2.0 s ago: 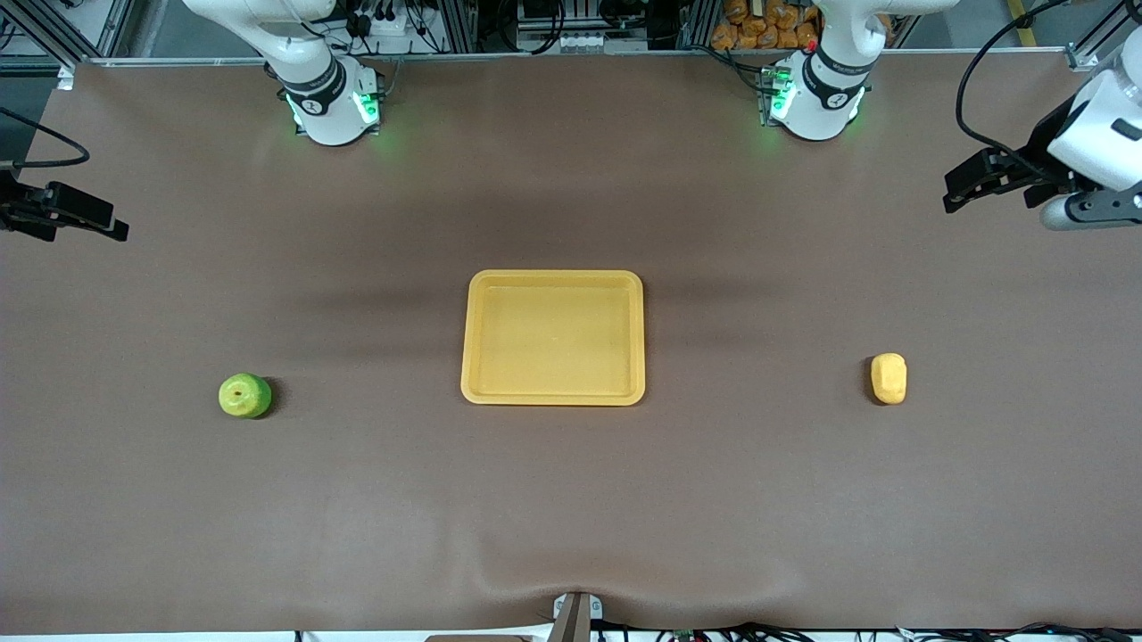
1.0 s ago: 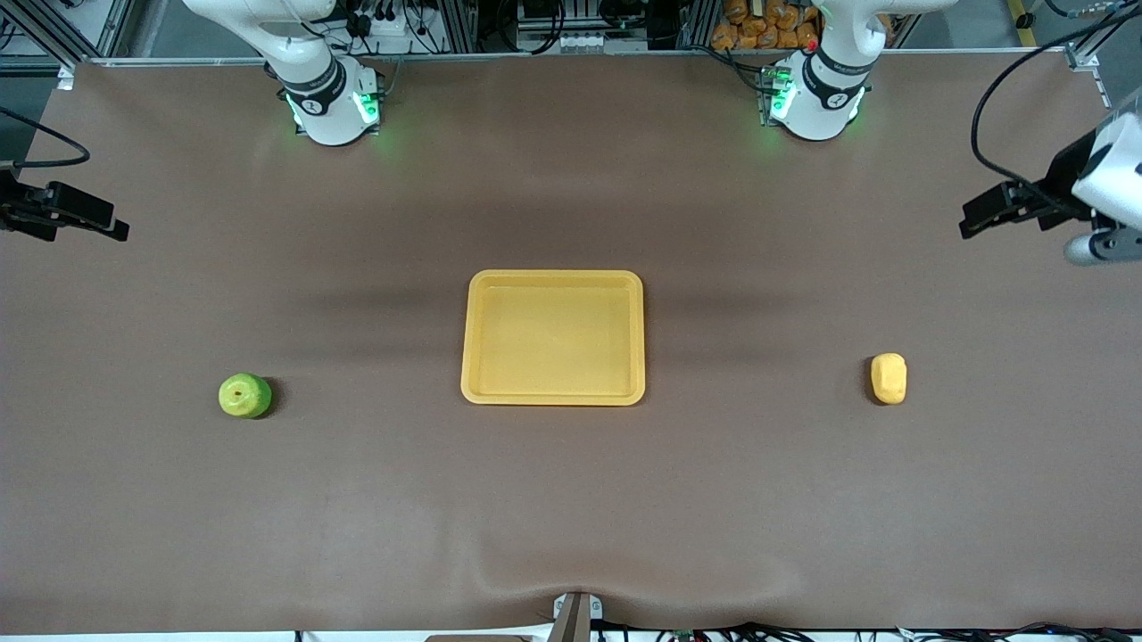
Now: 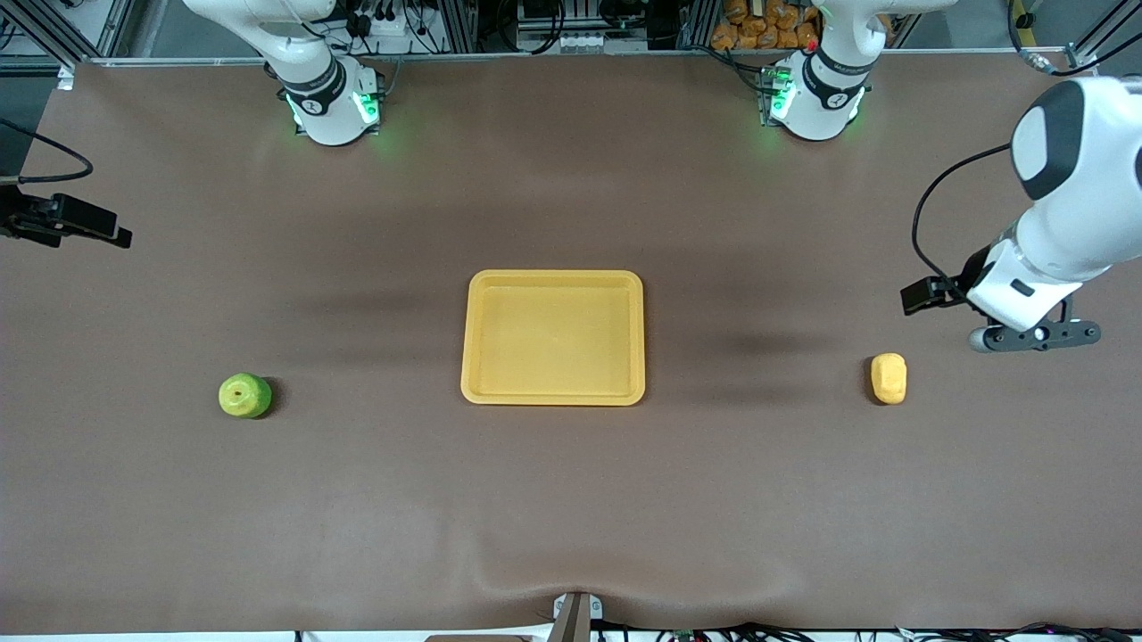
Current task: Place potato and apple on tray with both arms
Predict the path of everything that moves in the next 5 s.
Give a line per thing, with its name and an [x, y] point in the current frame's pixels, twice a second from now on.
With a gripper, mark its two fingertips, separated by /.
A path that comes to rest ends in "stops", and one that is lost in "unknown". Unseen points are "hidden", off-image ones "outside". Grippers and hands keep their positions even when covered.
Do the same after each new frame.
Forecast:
robot's left gripper: [915, 313]/[978, 308] [906, 334]/[966, 329] [886, 344]/[942, 339] [882, 356]/[937, 352] [879, 371]/[932, 369] [871, 377]/[923, 377] [871, 383]/[921, 382] [868, 384]/[917, 383] [875, 385]/[920, 383] [879, 386]/[912, 384] [880, 387]/[907, 387]
robot's right gripper: [63, 240]/[129, 241] [66, 242]/[130, 242] [83, 278]/[145, 280] [107, 319]/[165, 323] [144, 335]/[199, 338] [175, 350]/[226, 353] [191, 356]/[240, 360] [195, 369]/[243, 371] [188, 386]/[237, 385] [205, 391]/[251, 392] [217, 392]/[261, 395]

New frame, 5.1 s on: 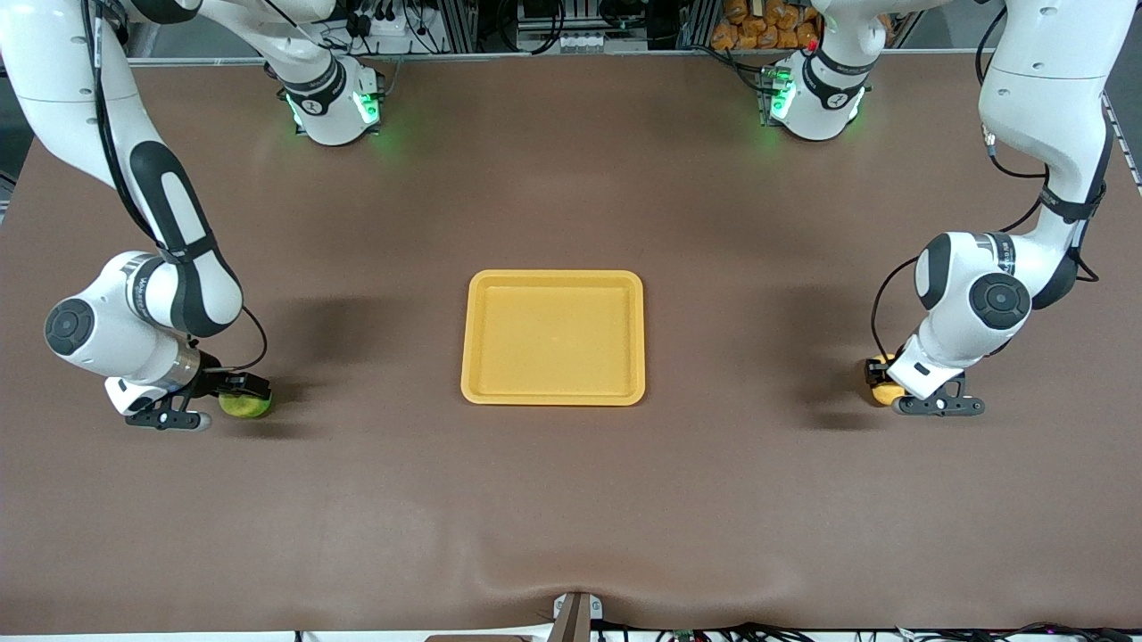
green apple: [245, 396] [245, 396] [245, 396] [245, 396] [245, 391] [236, 377] [254, 347] [295, 325] [341, 311] [390, 298] [421, 300]
yellow potato: [885, 380] [872, 379] [855, 375] [848, 376] [814, 369] hidden hidden hidden [622, 339] stops
robot's left gripper: [879, 388]/[906, 388] [860, 392]/[887, 394] [841, 383]/[869, 387] [839, 385]/[869, 389] [807, 381]/[837, 386] [745, 368]/[774, 373] [676, 359]/[705, 363] [625, 351]/[651, 350] [609, 349]/[635, 346] stops
robot's right gripper: [220, 392]/[263, 395] [223, 394]/[267, 396] [227, 396]/[264, 398] [228, 395]/[264, 397] [229, 390]/[266, 391] [221, 377]/[260, 375] [235, 347]/[278, 337] [273, 337]/[314, 310] [327, 327]/[362, 291] [372, 315]/[401, 274] [410, 320]/[427, 276]

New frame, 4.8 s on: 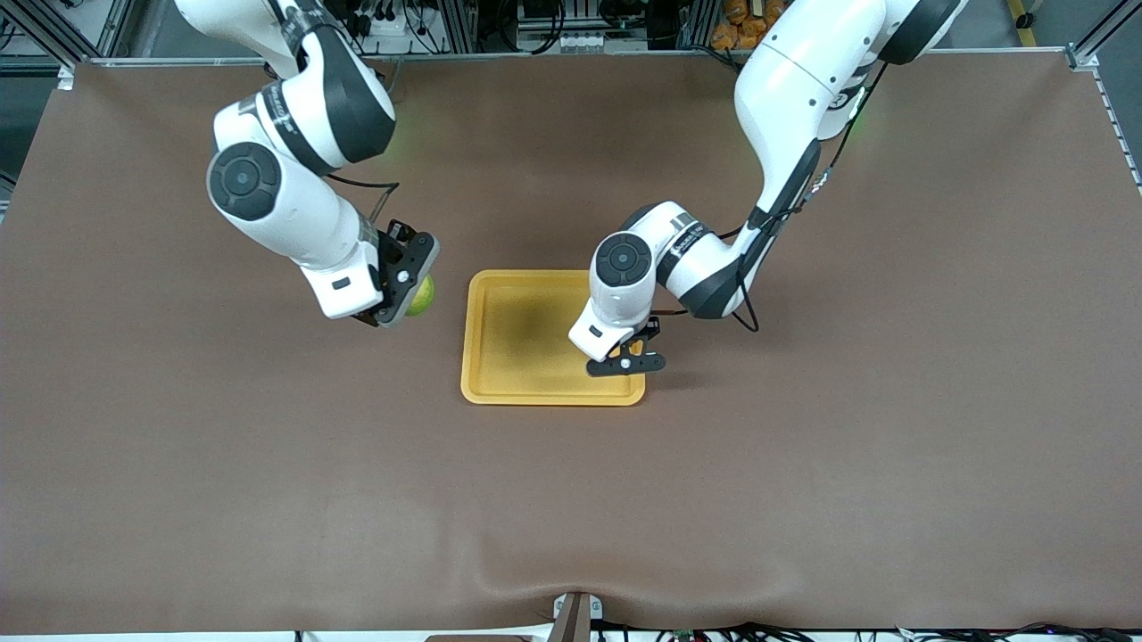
green apple: [410, 292] [434, 309] [463, 317] [491, 319] [502, 328] stops
robot's left gripper: [605, 347]/[630, 345] [605, 349]/[632, 346] [595, 362]/[644, 358] [624, 379]/[677, 372] [657, 375]/[712, 364] [699, 373]/[757, 358] [769, 368]/[833, 355] [827, 345]/[897, 334] [885, 329]/[960, 323] [912, 286]/[989, 280] [916, 221]/[992, 215]
robot's right gripper: [395, 311]/[418, 268] [426, 332]/[436, 287] [461, 339]/[463, 296] [492, 341]/[489, 300] [498, 350]/[494, 312] [502, 354]/[497, 317] [506, 354]/[499, 316] [507, 357]/[500, 314] [500, 350]/[494, 306] [469, 350]/[466, 302] [391, 357]/[401, 303]

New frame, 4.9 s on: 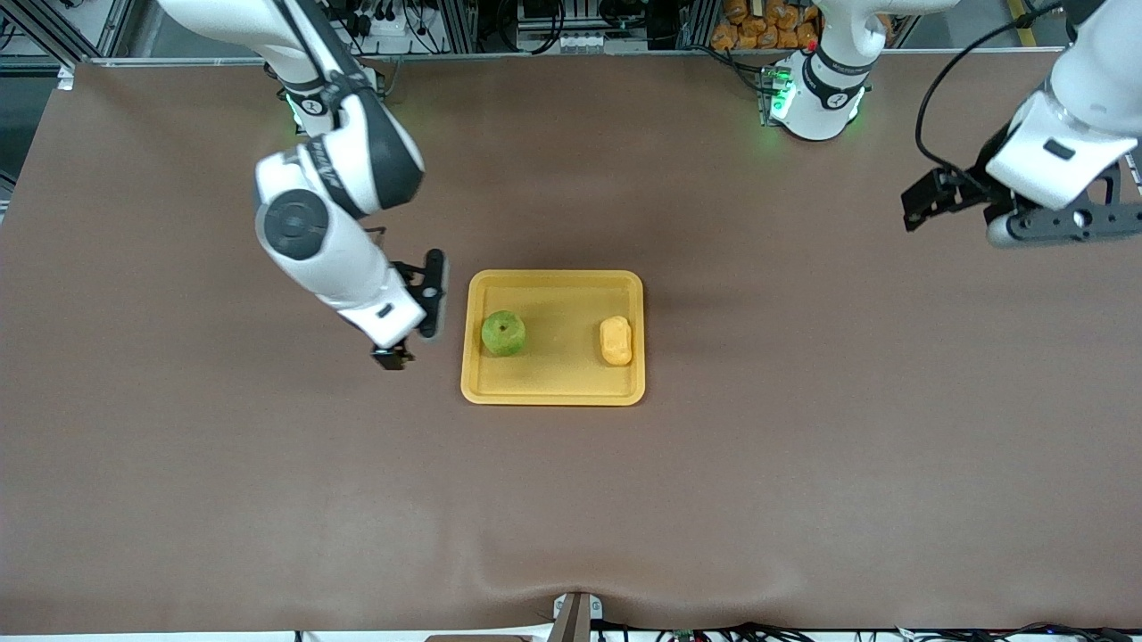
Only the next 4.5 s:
robot's left gripper: [916, 233]/[993, 227] [927, 188]/[1002, 181] [936, 182]/[1012, 174] [947, 179]/[1025, 171] stops
robot's right gripper: [409, 356]/[414, 304] [312, 356]/[343, 302] [220, 334]/[272, 290] [135, 279]/[199, 252] [112, 239]/[180, 226] [76, 212]/[143, 203] stops

